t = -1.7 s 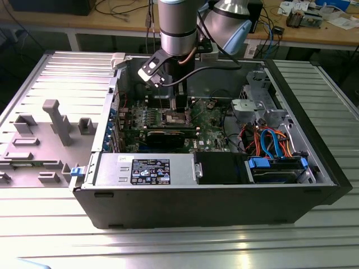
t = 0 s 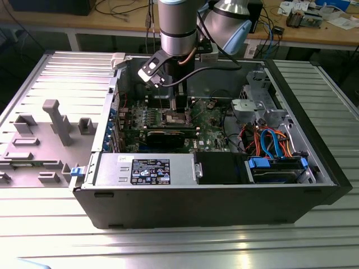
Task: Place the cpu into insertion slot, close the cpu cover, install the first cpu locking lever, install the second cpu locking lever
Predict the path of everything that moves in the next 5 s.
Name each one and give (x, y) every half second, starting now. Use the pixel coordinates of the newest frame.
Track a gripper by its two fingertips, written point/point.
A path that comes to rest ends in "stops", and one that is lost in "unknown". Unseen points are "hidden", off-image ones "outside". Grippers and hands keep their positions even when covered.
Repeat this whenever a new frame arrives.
square silver CPU: (180, 106) (180, 108) (179, 109) (179, 109) (179, 109) (179, 110) (178, 112) (178, 113) stops
gripper: (180, 112)/(179, 100) (180, 113)/(179, 102) (180, 114)/(178, 102) (180, 114)/(178, 102) (180, 114)/(178, 102) (179, 114)/(178, 103) (179, 117)/(177, 106) (179, 118)/(177, 108) (177, 120)/(176, 109) stops

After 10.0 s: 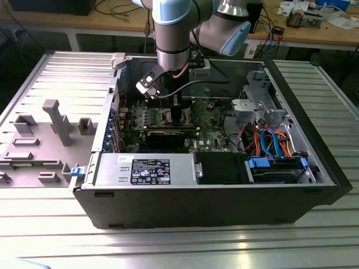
gripper: (176, 123)/(175, 110) (176, 123)/(175, 110) (177, 122)/(176, 109) (177, 123)/(176, 109) (177, 123)/(176, 110) (177, 122)/(176, 109) (177, 119)/(176, 110) (177, 113)/(176, 112) stops

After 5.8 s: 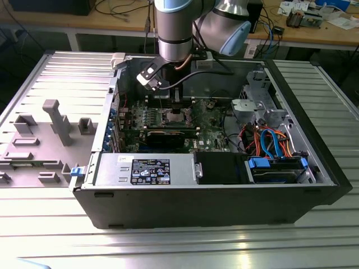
gripper: (176, 113)/(176, 113) (174, 113)/(174, 113) (174, 112)/(174, 112) (175, 109)/(175, 109) (175, 106)/(175, 105) (175, 105)/(175, 105) (175, 105)/(175, 105) (176, 105)/(176, 105) stops

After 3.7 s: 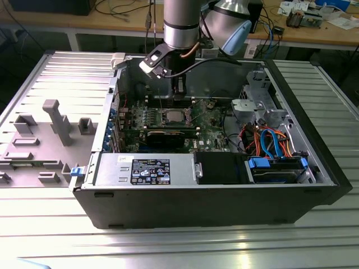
gripper: (177, 105)/(177, 105) (177, 105)/(177, 105) (177, 104)/(177, 103) (180, 104)/(180, 103) (182, 104)/(182, 103) (182, 104)/(182, 103) (183, 104)/(182, 103) (183, 103)/(183, 102) (183, 102)/(183, 102) stops

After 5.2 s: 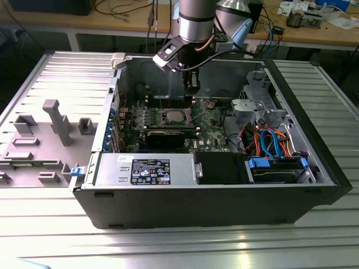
gripper: (188, 101)/(188, 101) (192, 101)/(192, 101) (197, 101)/(197, 101) (199, 101)/(199, 101) (201, 101)/(201, 101) (201, 101)/(201, 101) (201, 101)/(201, 101) (203, 101)/(203, 101) (205, 101)/(205, 101) (210, 102)/(210, 102) (212, 103)/(212, 103)

